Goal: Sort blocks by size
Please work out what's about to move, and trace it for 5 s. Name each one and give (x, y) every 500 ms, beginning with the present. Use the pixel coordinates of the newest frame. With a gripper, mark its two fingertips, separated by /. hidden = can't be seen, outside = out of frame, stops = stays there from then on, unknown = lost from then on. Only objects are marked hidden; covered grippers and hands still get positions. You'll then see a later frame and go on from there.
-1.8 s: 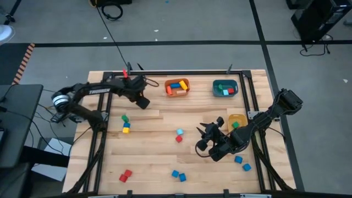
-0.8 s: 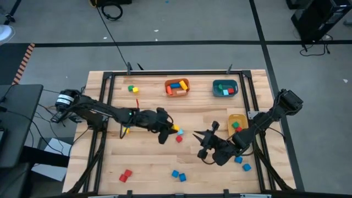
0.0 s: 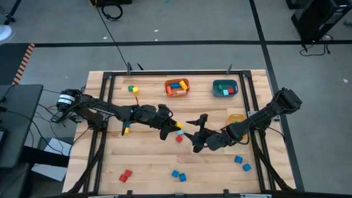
yellow cube: (179, 126) (181, 122) (182, 121) (183, 121) (183, 121) (185, 120) (194, 122) hidden hidden hidden hidden
robot's left gripper: (180, 124)/(181, 128) (182, 122)/(183, 125) (183, 119)/(183, 122) (184, 120)/(185, 123) (184, 120)/(185, 124) (184, 118)/(184, 124) (177, 114)/(179, 121) (174, 118)/(176, 125) (174, 121)/(176, 128) (174, 121)/(176, 128) (170, 121)/(172, 129)
robot's right gripper: (184, 133)/(186, 121) (180, 126)/(184, 115) (180, 124)/(182, 117) (179, 125)/(181, 117) (179, 123)/(181, 117) (182, 120)/(184, 114) (192, 122)/(196, 117) (215, 119)/(219, 117) (233, 128)/(238, 126) (231, 128)/(238, 125) (214, 125)/(218, 121)

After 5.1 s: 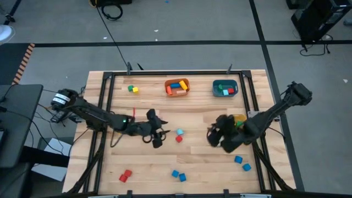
robot's left gripper: (168, 122)/(170, 130) (156, 119)/(157, 127) (154, 122)/(155, 129) stops
robot's right gripper: (207, 128)/(211, 125) (181, 143)/(183, 139) (174, 137)/(175, 133) (177, 139)/(176, 130) (180, 142)/(175, 133) (180, 144)/(175, 137) (179, 144)/(176, 138) (177, 145)/(174, 137) (175, 147)/(173, 139) (175, 145)/(174, 140) (185, 136)/(186, 131)

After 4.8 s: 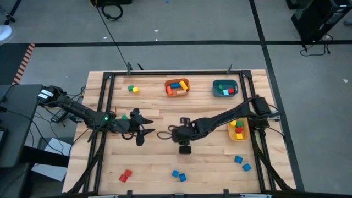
robot's right gripper: (179, 140)/(179, 135) (203, 128)/(206, 123) (227, 128)/(232, 126) (229, 130)/(234, 127) (228, 130)/(233, 127) (217, 141)/(220, 138) (222, 161)/(225, 158) (240, 163)/(245, 156) (238, 163)/(243, 156) (237, 166)/(240, 159) (225, 166)/(227, 161)

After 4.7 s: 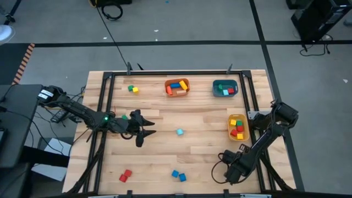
robot's right gripper: (236, 165)/(238, 160) (214, 162)/(216, 156) (204, 125)/(206, 120) (216, 94)/(221, 91) (221, 89)/(226, 88) (220, 90)/(226, 88) (210, 101)/(215, 99) (202, 121)/(206, 117) (200, 126)/(204, 122) stops

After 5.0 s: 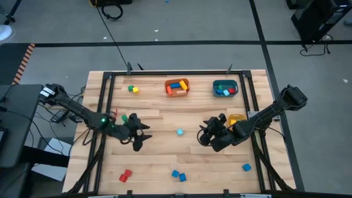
red cube: (128, 173) (128, 173) hidden (128, 173) (128, 173) (131, 170) (135, 165) hidden hidden hidden hidden
robot's left gripper: (151, 128)/(153, 136) (145, 143)/(150, 151) (136, 163)/(143, 169) (125, 170)/(132, 175) (126, 172)/(133, 176) (127, 171)/(134, 174) (129, 167)/(137, 170) (133, 167)/(140, 169) (133, 168)/(137, 169) (137, 168)/(141, 170) (158, 162)/(162, 164)
robot's right gripper: (200, 126)/(204, 122) (200, 127)/(204, 122) (200, 128)/(203, 124) (202, 138)/(204, 133) (204, 144)/(206, 139) (204, 146)/(206, 140) (204, 146)/(206, 140) (204, 146)/(206, 140) (204, 146)/(206, 141) (203, 147)/(205, 141) (200, 150)/(201, 145)

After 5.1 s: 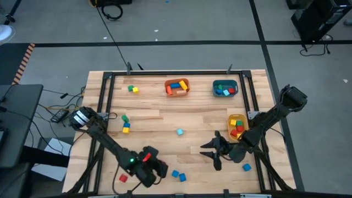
red cube: hidden (173, 152) (179, 139) (190, 144) (195, 146) (197, 134) (199, 133) (200, 130) (201, 129) (202, 128) (212, 122)
robot's left gripper: (162, 161)/(165, 163) (173, 150)/(176, 153) (180, 137)/(183, 140) (192, 142)/(195, 146) (197, 144)/(199, 147) (199, 134)/(201, 136) (202, 133)/(203, 135) (202, 128)/(203, 131) (202, 124)/(204, 128) (201, 119)/(204, 124) (198, 114)/(201, 120)
robot's right gripper: (200, 153)/(200, 147) (201, 151)/(202, 146) (200, 147)/(201, 141) (208, 150)/(209, 146) (208, 149)/(209, 145) (202, 141)/(205, 132) (196, 138)/(200, 129) (196, 132)/(198, 127) (196, 131)/(198, 125) (198, 127)/(201, 123) (208, 122)/(211, 118)

